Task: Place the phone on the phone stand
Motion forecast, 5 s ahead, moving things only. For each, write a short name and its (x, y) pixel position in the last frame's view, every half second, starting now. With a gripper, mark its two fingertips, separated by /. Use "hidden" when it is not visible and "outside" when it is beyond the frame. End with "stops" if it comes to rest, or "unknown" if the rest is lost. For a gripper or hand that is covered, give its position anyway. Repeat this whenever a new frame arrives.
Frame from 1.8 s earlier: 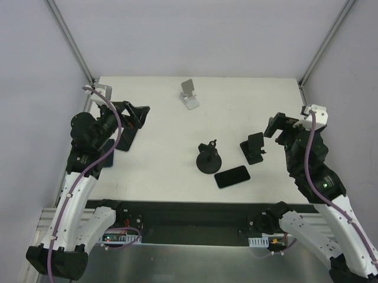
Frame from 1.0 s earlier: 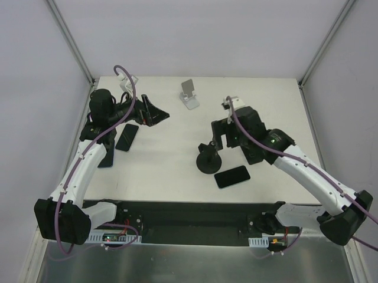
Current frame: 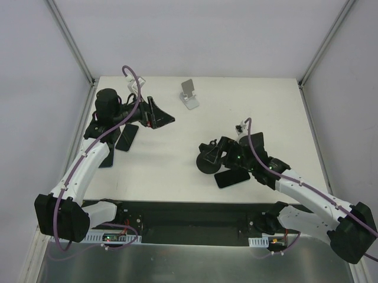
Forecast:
black round-base phone stand: (209, 158) (209, 158) (195, 156) (187, 154) stops
robot's left gripper: (165, 113)/(175, 117) (167, 114)/(177, 119) (168, 113)/(178, 116) (170, 122)/(178, 124) (170, 123)/(178, 126) (167, 123)/(177, 125) stops
robot's right gripper: (205, 156)/(217, 160) (206, 149)/(209, 152) (191, 147)/(194, 150) (184, 145)/(185, 148) (187, 147)/(196, 151) (225, 166)/(242, 178) (232, 170)/(245, 186) (229, 165)/(240, 182) (229, 168)/(238, 184) (230, 171)/(237, 184) (232, 172)/(234, 174)

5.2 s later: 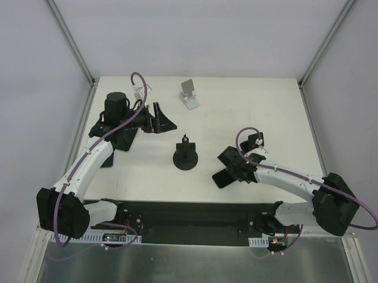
black smartphone: (229, 175) (229, 175) (229, 175) (229, 175) (229, 175) (227, 174) (221, 166) stops
robot's right gripper: (233, 170)/(233, 170) (226, 158)/(241, 172) (225, 164)/(239, 177) (226, 167)/(239, 181) (229, 171)/(235, 179) (233, 173)/(234, 174) (219, 156)/(236, 166) (209, 160)/(227, 164) (211, 163)/(229, 167) (213, 165)/(228, 169) (214, 165)/(228, 168)

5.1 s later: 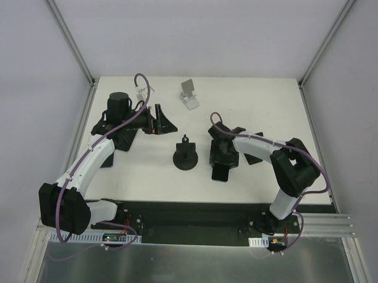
black round-base phone stand: (185, 154) (185, 154) (185, 154) (185, 154) (185, 154) (185, 154) (185, 154) (184, 157) (183, 159) stops
black smartphone: (221, 165) (225, 157) (224, 143) (217, 142) (185, 132) (156, 137) (163, 146) (188, 161) (198, 161) (198, 158) (197, 156)
robot's left gripper: (167, 127)/(178, 128) (171, 128)/(180, 130) (204, 131)/(212, 135) (226, 135)/(227, 135) (188, 125)/(189, 125) (156, 129)/(157, 130) (164, 138)/(165, 139) (191, 156)/(191, 157) (205, 154)/(204, 155) (202, 150)/(201, 152) (201, 151)/(200, 152)
robot's right gripper: (214, 165)/(229, 167) (217, 157)/(232, 157) (216, 146)/(231, 142) (216, 148)/(230, 142) (208, 159)/(224, 152) (190, 153)/(200, 149) (192, 147)/(195, 146) (196, 144)/(196, 144) (195, 145)/(195, 145) (196, 144)/(196, 144) (194, 147)/(195, 147)

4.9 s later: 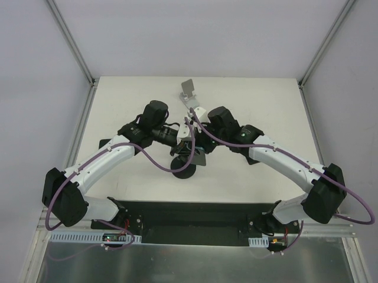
black round-base phone stand: (184, 162) (185, 162) (189, 161) (174, 146) (178, 154) (178, 154) (178, 154) (178, 154) (190, 144) (221, 120) (264, 122)
black smartphone: (197, 156) (197, 156) hidden (178, 136) (180, 144) (181, 146) (180, 146) (180, 145) hidden hidden hidden
robot's left gripper: (201, 151)/(200, 152) (196, 146)/(196, 147) (188, 144)/(189, 145) (181, 131)/(181, 132) (183, 141)/(186, 145) (150, 110)/(172, 122) (126, 108)/(150, 112) (122, 109)/(145, 111) (133, 111)/(153, 114) (137, 113)/(158, 115) (135, 114)/(156, 113)
robot's right gripper: (194, 147)/(195, 147) (197, 143)/(197, 143) (200, 150)/(200, 150) (192, 169)/(211, 162) (191, 169)/(205, 152) (174, 158)/(189, 142) (164, 146)/(182, 133) (169, 143)/(184, 135) (176, 132)/(193, 128) (220, 95)/(235, 98) (270, 91)/(282, 100)

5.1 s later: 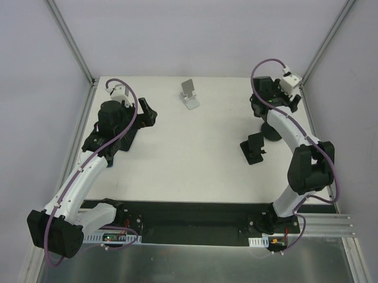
black round-base phone stand: (275, 123) (291, 131) (294, 121) stops
black folding phone stand: (253, 149) (253, 149) (253, 149) (253, 149) (253, 149) (254, 149) (254, 151) (252, 137) (249, 120) (247, 114) (247, 114)
robot's left gripper: (135, 115)/(156, 112) (138, 115)/(157, 114) (141, 117)/(160, 116) (144, 118)/(163, 117) (147, 118)/(166, 118) (154, 119)/(170, 121) stops
robot's right gripper: (284, 97)/(296, 108) (304, 108)/(313, 121) (306, 95)/(314, 108) (302, 89)/(314, 104) (297, 94)/(319, 104) (245, 131)/(262, 127) (248, 141)/(265, 136) (254, 141)/(262, 141) (254, 102)/(254, 102) (240, 113)/(246, 114) (237, 112)/(254, 117)

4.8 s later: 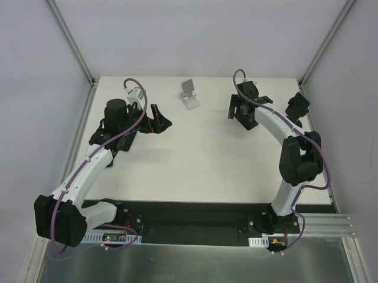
black folding phone stand: (247, 114) (247, 114) (248, 113) (229, 111) (232, 120) (232, 120) (232, 120) (232, 120) (232, 121) (233, 122) (230, 147)
robot's right gripper: (234, 117)/(251, 119) (243, 104)/(254, 109) (249, 104)/(254, 105) (243, 113)/(243, 113) (240, 109)/(252, 107) (230, 126)/(242, 140) (230, 115)/(243, 127) (237, 126)/(247, 123) (239, 132)/(244, 129) (241, 131)/(241, 131) (240, 155)/(240, 155)

